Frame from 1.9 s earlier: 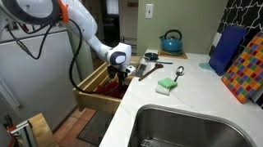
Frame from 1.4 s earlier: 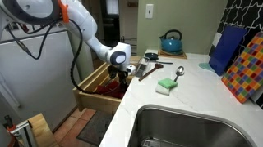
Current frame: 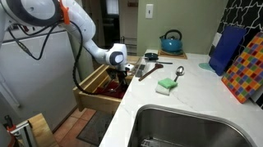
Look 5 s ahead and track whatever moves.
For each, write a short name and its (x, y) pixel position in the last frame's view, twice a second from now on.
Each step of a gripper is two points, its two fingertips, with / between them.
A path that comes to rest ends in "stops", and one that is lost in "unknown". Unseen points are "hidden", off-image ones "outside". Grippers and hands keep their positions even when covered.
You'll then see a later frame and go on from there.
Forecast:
gripper: (124, 91)/(123, 91) (123, 89)/(123, 88) (123, 87)/(122, 86) (123, 91)/(120, 88) (122, 92)/(121, 91) (122, 93)/(121, 92) (122, 93)/(121, 92) (119, 87)/(119, 87) (114, 84)/(114, 84) (116, 88)/(112, 87) (121, 90)/(113, 88)

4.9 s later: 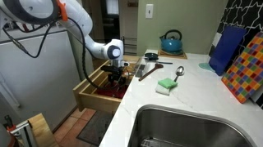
small metal spoon: (116, 92) (116, 92) (116, 92) (116, 92) (115, 88) (114, 80) (115, 78) (122, 69) (130, 60) (137, 61) (140, 66)
gripper: (121, 89)/(113, 87) (119, 91)/(115, 90) (120, 91)/(115, 90) (118, 91)/(117, 90) (118, 87)/(117, 87) (116, 79)/(115, 79) (116, 79)/(115, 79) (118, 65)/(117, 65) (130, 55)/(129, 55) (139, 60)/(138, 60) (142, 64)/(141, 64)

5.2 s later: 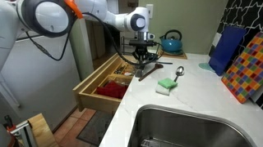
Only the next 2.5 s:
gripper: (142, 65)/(141, 65) (143, 66)/(142, 66) (144, 66)/(140, 66) (146, 63)/(140, 62) (144, 62)/(143, 62) (146, 48)/(140, 48)

